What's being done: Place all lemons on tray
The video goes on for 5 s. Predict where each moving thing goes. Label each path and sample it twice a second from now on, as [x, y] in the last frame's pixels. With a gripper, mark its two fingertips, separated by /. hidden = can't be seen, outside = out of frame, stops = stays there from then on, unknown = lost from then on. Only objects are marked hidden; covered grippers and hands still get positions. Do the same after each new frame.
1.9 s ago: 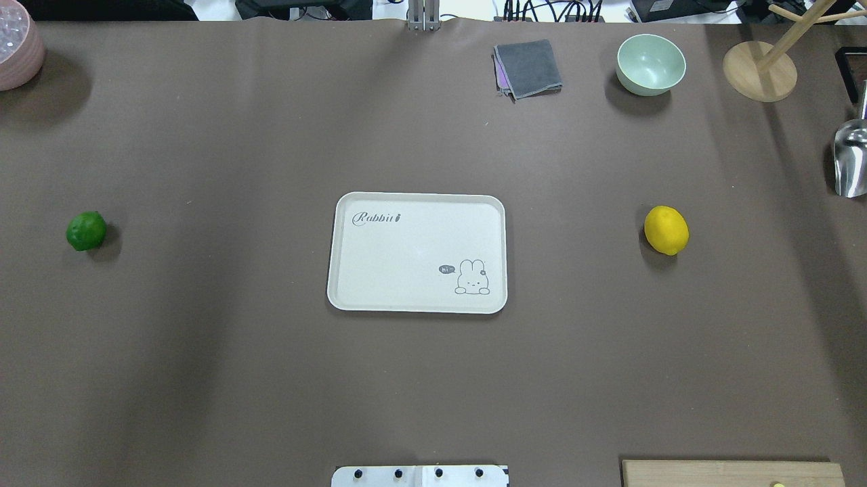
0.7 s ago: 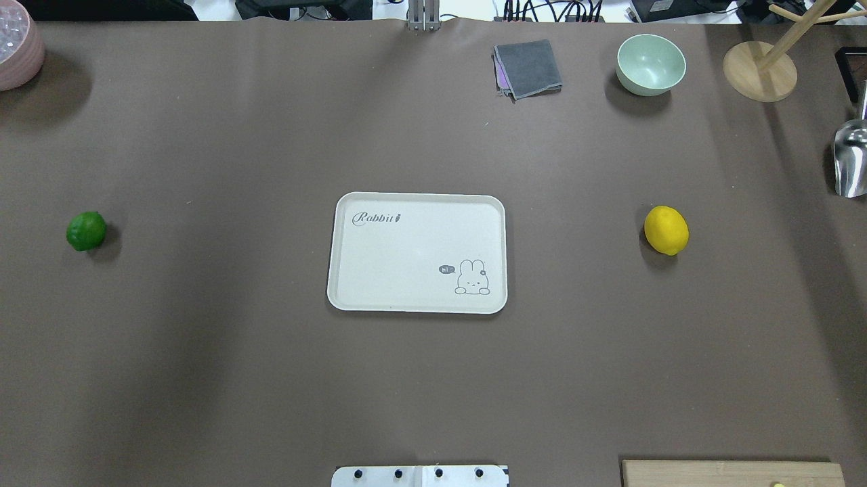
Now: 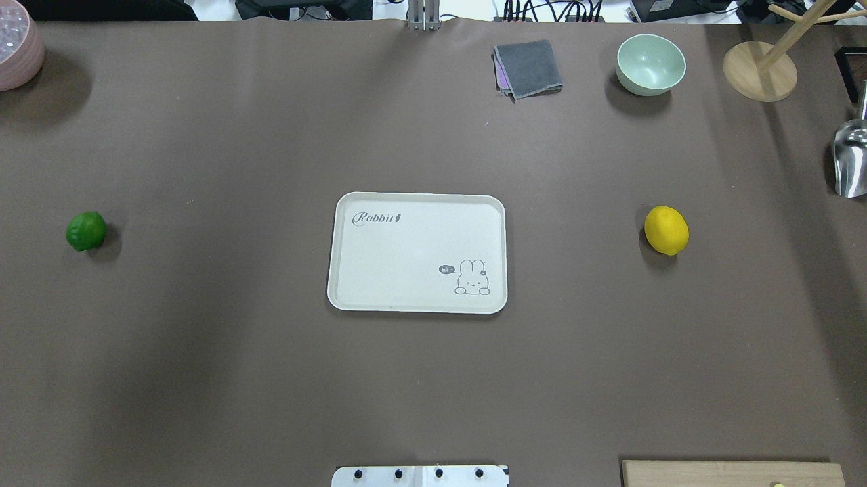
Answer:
green lime: [87, 231] [87, 231] [87, 231] [87, 231] [87, 231] [87, 231] [86, 228] [84, 216] [84, 187] [96, 132] [126, 97]
yellow lemon: [667, 230] [667, 230] [667, 230] [667, 230] [667, 230] [667, 230] [667, 230] [667, 230] [666, 228] [663, 218] [636, 209]
robot's left gripper: outside outside outside/[50, 239] [40, 216]/[90, 213] [48, 221]/[97, 220] [56, 241]/[101, 240] [69, 245]/[101, 244] [76, 243]/[101, 242] [67, 198]/[95, 198] [69, 145]/[100, 144] [99, 97]/[133, 96]
robot's right gripper: outside outside outside [828, 168]/outside [713, 190]/[762, 195] [674, 222]/[723, 220] [661, 231]/[708, 227] [652, 230]/[698, 226] [649, 235]/[694, 230] [651, 235]/[683, 232] [624, 205]/[657, 205]

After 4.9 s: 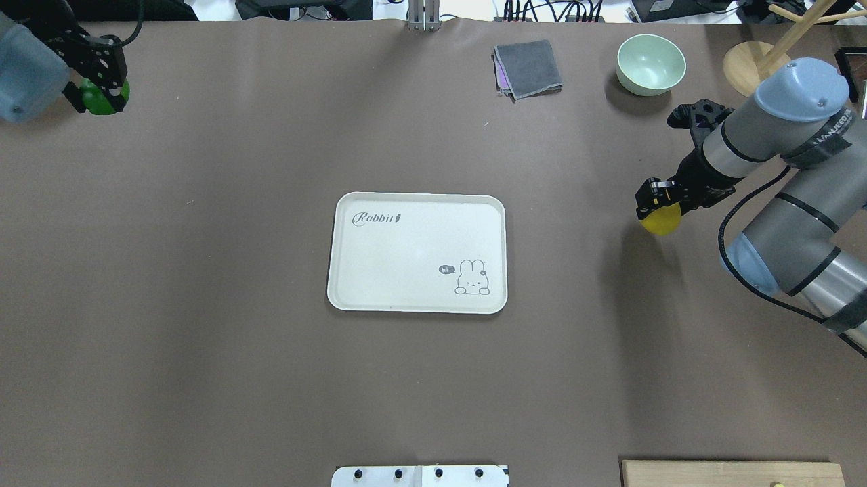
green lime: [104, 92] [184, 111] [261, 134] [302, 173] [327, 190] [352, 207] [370, 223] [377, 232] stops
yellow lemon: [661, 211] [568, 204] [481, 202] [466, 227] stops
robot's left gripper: [88, 109]/[121, 109] [153, 94]/[188, 90] [251, 154]/[283, 150] [294, 192]/[324, 188] [318, 203]/[346, 198] [342, 219]/[368, 214] [361, 239]/[386, 234] [366, 248]/[394, 242] [353, 244]/[402, 235] [292, 206]/[345, 199] [154, 168]/[210, 169]
robot's right gripper: [639, 216]/[671, 214] [558, 184]/[591, 186] [462, 204]/[495, 206] [448, 229]/[481, 232] [440, 231]/[486, 235] [477, 194]/[525, 202] [591, 142]/[643, 153] [748, 122]/[810, 117] outside outside outside

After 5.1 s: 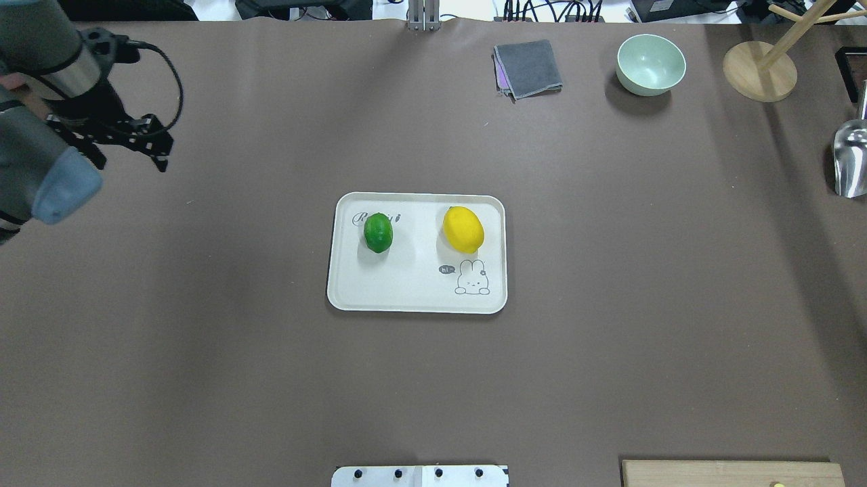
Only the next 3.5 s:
robot's left gripper: [113, 166]/[170, 169] outside/[33, 173] outside outside outside outside outside outside

